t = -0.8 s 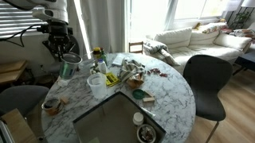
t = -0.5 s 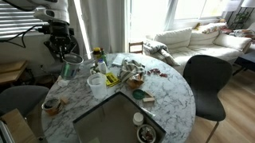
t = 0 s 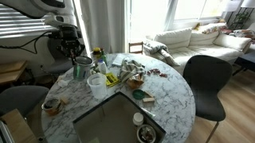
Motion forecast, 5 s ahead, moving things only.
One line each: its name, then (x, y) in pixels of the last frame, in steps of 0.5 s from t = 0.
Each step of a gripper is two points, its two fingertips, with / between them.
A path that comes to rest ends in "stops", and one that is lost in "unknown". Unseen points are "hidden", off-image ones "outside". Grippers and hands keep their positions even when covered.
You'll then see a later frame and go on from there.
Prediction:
metal can with green label: (82, 68) (92, 71) (95, 77) (97, 85) (98, 86) (98, 86) (98, 86) (98, 86) (99, 86) (98, 81) (95, 67)
translucent plastic cup: (98, 86) (98, 86) (97, 86) (97, 86) (97, 86) (97, 86) (97, 86) (98, 86) (99, 86) (98, 81) (95, 66)
gripper: (75, 65)/(76, 65) (85, 68)/(86, 68) (92, 72)/(93, 72) (88, 75)/(98, 72) (86, 73)/(101, 69) (88, 77)/(103, 72) (89, 85)/(102, 79) (88, 88)/(99, 84) (90, 90)/(94, 88) (93, 83)/(93, 83) (92, 70)/(92, 69)

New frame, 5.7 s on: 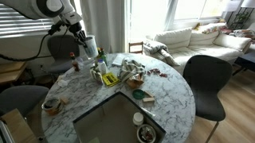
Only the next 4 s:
metal can with green label: (90, 47) (90, 46) (86, 48) (83, 53) (84, 55) (84, 58) (86, 62) (87, 64) (87, 64)
translucent plastic cup: (90, 46) (90, 46) (86, 47) (83, 53) (84, 55) (84, 57) (86, 62) (87, 64) (87, 64)
gripper: (87, 48)/(87, 47) (88, 48)/(88, 47) (85, 48)/(85, 48) (83, 54)/(83, 54) (85, 56)/(85, 55) (85, 59)/(85, 59) (86, 61)/(86, 59) (87, 55)/(85, 50) (86, 42)/(82, 36)

